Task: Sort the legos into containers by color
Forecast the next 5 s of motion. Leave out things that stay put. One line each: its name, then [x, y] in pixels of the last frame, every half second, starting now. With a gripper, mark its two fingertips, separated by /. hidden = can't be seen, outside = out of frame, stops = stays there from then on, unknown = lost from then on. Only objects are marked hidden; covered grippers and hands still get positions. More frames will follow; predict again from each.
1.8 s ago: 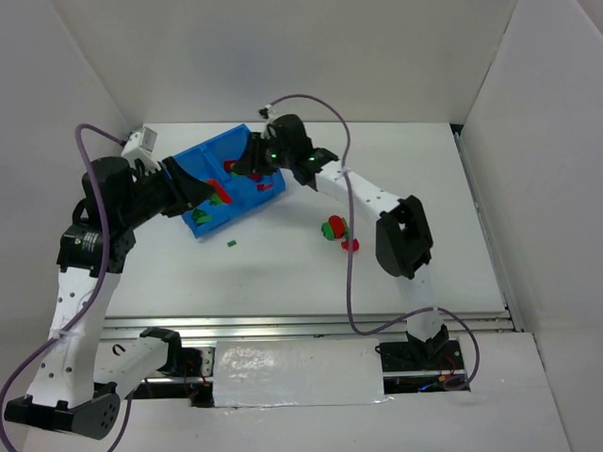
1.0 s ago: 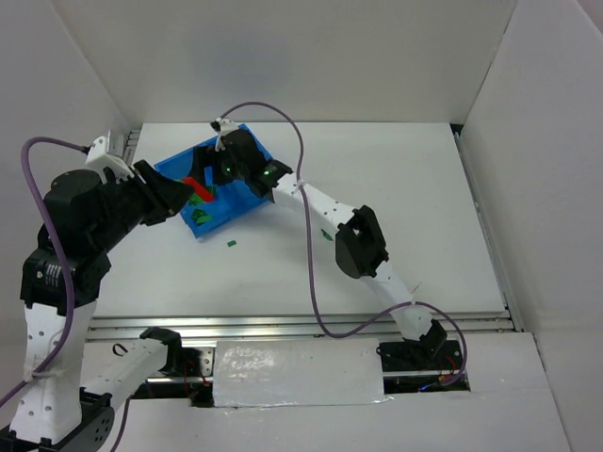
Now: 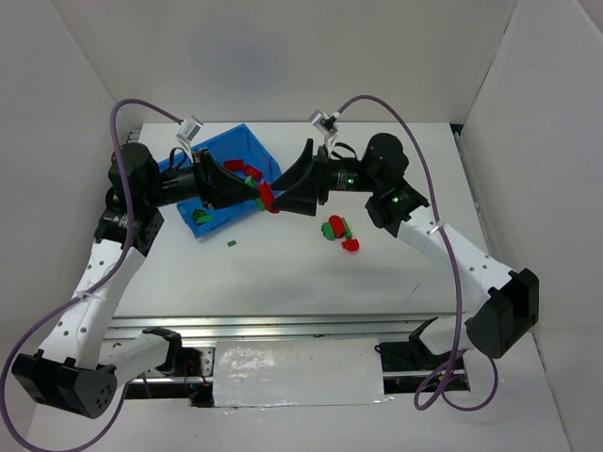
long curved red brick: [268, 197] [269, 196] [264, 148] [254, 158] [242, 176] [239, 175] hidden [239, 175] stops
long green brick: [256, 193] [256, 192] [226, 190] [202, 184] [199, 177] [202, 199] hidden hidden hidden hidden [202, 207]
robot's left gripper: [257, 188]/[260, 191] [259, 187]/[261, 190] [220, 177]/[229, 175] [188, 174]/[200, 168] [190, 171]/[202, 165] [175, 173]/[203, 160] [211, 235]/[240, 226] [217, 251]/[240, 241] [227, 244]/[236, 240] [225, 242]/[232, 239] [189, 190]/[197, 185]
robot's right gripper: [271, 202]/[272, 185] [266, 204]/[267, 198] [280, 162]/[285, 160] [248, 164]/[257, 162] [243, 153]/[269, 150] [295, 166]/[325, 164] [317, 217]/[348, 219] [318, 227]/[348, 227] [317, 230]/[347, 228] [317, 228]/[346, 226] [314, 226]/[343, 224]

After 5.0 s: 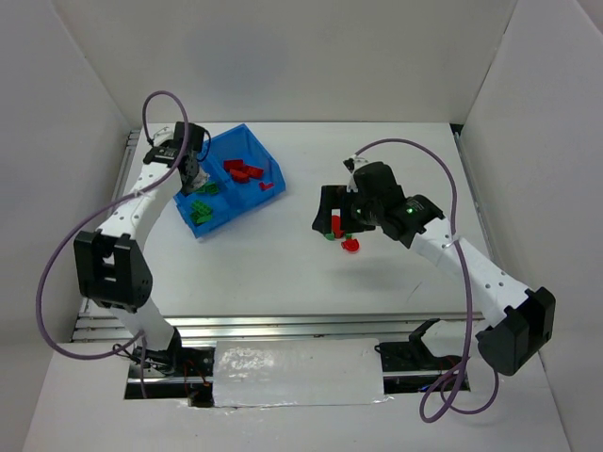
small half-round red brick: [351, 245] [351, 245] [351, 245] [351, 245] [347, 249] [299, 201] [253, 167] [246, 195] stops
robot's left gripper: [191, 190]/[197, 185] [174, 189]/[200, 172] [180, 197]/[210, 183] [189, 210]/[219, 201] [191, 212]/[222, 203] [183, 213]/[214, 203] [171, 214]/[203, 202] [165, 212]/[198, 202] [185, 220]/[216, 211] [212, 226]/[242, 220] [211, 236]/[241, 229]
robot's right gripper: [314, 226]/[343, 224] [316, 227]/[346, 226] [333, 231]/[363, 232] [336, 243]/[364, 244] [343, 244]/[359, 245] [295, 214]/[313, 213] [243, 153]/[260, 155] [238, 147]/[266, 149] [320, 205]/[350, 202] [323, 227]/[351, 222] [323, 236]/[349, 231]

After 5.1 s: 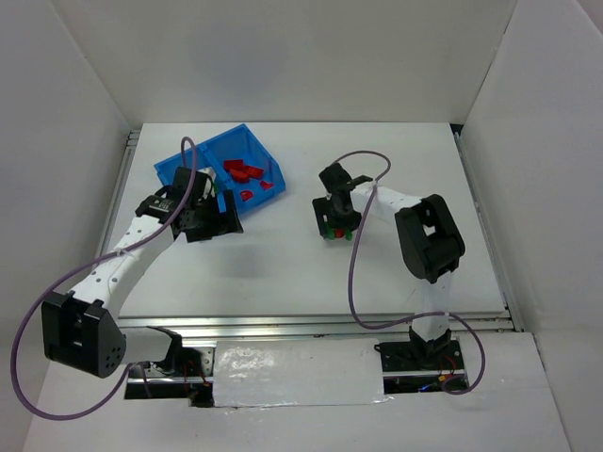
oval red brick: [338, 228] [305, 227] [287, 224] [274, 219] [270, 217] [269, 216] [270, 217] [264, 221] [229, 196] [198, 189] [193, 196]
flat green plate: [348, 230] hidden hidden hidden [280, 217] [280, 214] [280, 212] [292, 203] [275, 167] [222, 169] [211, 190]
chunky green brick: [329, 231] [292, 229] [269, 224] [258, 222] [257, 222] [256, 223] [258, 225] [253, 230] [219, 207] [190, 203] [185, 211]
robot's left gripper: [212, 236]/[241, 229] [237, 225]/[262, 211] [266, 223]/[284, 208] [275, 221]/[282, 215] [272, 210]/[278, 207] [280, 207]/[281, 210] [279, 210]/[280, 212] [270, 213]/[272, 215] [235, 181]/[244, 180] [180, 184]/[192, 179] [185, 190]/[197, 186]
robot's right gripper: [325, 236]/[348, 231] [291, 238]/[313, 227] [262, 233]/[283, 224] [254, 233]/[278, 224] [294, 221]/[304, 217] [277, 225]/[282, 224] [278, 224]/[278, 222] [295, 210]/[295, 208] [267, 169]/[274, 169] [215, 173]/[224, 172] [194, 186]/[213, 182]

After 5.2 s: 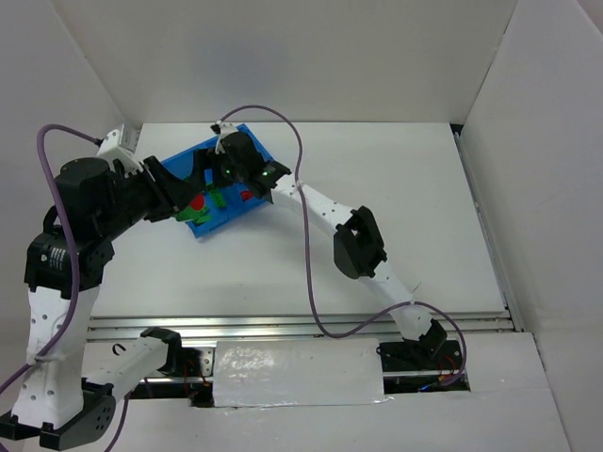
oval red brick: [194, 199] [215, 187] [242, 174] [249, 171] [246, 177] [264, 193] [283, 208] [284, 208] [282, 200] [279, 195] [245, 159]
chunky green brick: [186, 213] [207, 201] [233, 189] [240, 186] [233, 193] [257, 210] [285, 226] [285, 226] [287, 222] [291, 226] [277, 220]
robot's left gripper: [186, 190]/[199, 187] [210, 175]/[220, 174] [248, 163]/[252, 163] [254, 159]/[257, 160] [250, 160]/[253, 161] [256, 155]/[266, 161] [270, 175]/[271, 187] [280, 190]/[284, 200] [286, 196]/[288, 201] [279, 189]/[282, 193] [244, 151]/[250, 153]
robot's right gripper: [189, 183]/[214, 177] [242, 193]/[261, 189] [257, 207]/[261, 201] [242, 187]/[248, 184] [235, 186]/[236, 184] [260, 206]/[260, 200] [290, 225]/[288, 217] [289, 223]/[287, 216] [288, 218]/[288, 212] stops

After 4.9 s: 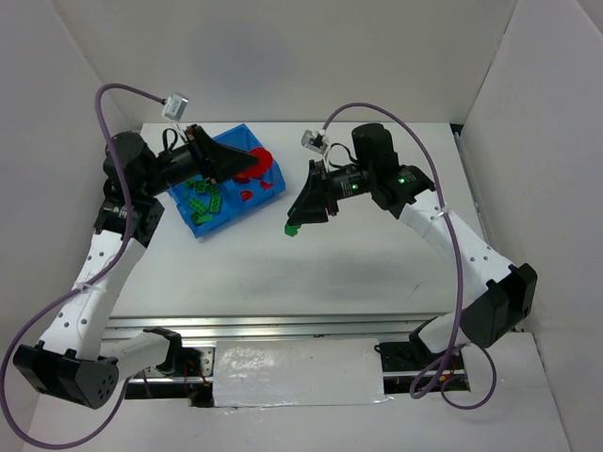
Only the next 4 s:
oval red brick: [256, 162] [214, 151] [187, 151] [180, 153] [211, 147] [238, 148] [244, 155] stops
chunky green brick: [292, 228] [234, 196] [212, 193] [216, 208] stops
robot's left gripper: [252, 154]/[257, 156] [202, 140]/[213, 137] [174, 153]/[187, 146] [165, 154]/[178, 147] [215, 150]/[227, 145] [220, 138]/[247, 127] [189, 156]/[221, 146] [134, 232]/[170, 217] [126, 246]/[161, 228]
robot's right gripper: [288, 220]/[288, 214] [253, 189]/[262, 188] [195, 176]/[205, 172] [188, 156]/[214, 147] [330, 129]/[362, 134] [349, 185]/[380, 186] [377, 189]/[413, 193] [413, 202]/[451, 210] [429, 210]/[467, 220]

